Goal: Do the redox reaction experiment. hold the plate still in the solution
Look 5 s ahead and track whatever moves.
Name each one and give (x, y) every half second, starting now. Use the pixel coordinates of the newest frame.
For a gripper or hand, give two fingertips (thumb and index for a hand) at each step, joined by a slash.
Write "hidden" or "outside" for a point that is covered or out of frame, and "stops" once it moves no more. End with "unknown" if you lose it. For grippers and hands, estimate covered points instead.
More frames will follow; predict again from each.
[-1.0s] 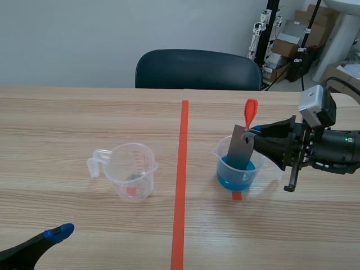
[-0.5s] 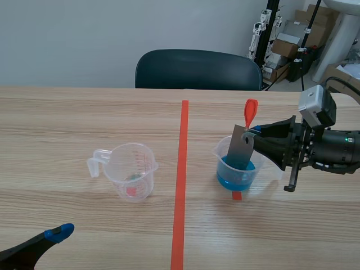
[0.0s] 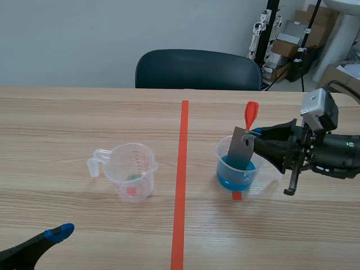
metal plate with red clip: (241, 143) (241, 145) (241, 146) (254, 145) (255, 150) (256, 152) stops
human hand: outside (353, 22)/(351, 29) (322, 20)/(316, 26) (288, 26)/(283, 34) (256, 23)/(255, 28) (259, 25)/(258, 30) (263, 27)/(261, 32) (264, 27)/(262, 33) (263, 27)/(261, 32) (262, 26)/(260, 32) (277, 22)/(272, 32)
robot's right gripper: (249, 137)/(249, 137) (248, 139)/(248, 139) (249, 138)/(249, 138) (263, 137)/(264, 136) (265, 148)/(265, 148) (267, 145)/(267, 144) (268, 148)/(268, 147) stops

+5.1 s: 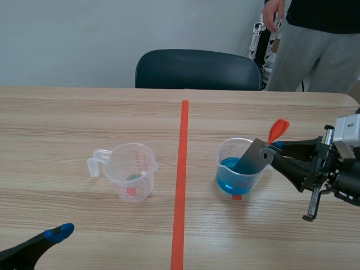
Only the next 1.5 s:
human hand: (281, 21)/(275, 32) (327, 20)/(322, 28) (358, 22)/(352, 26) outside

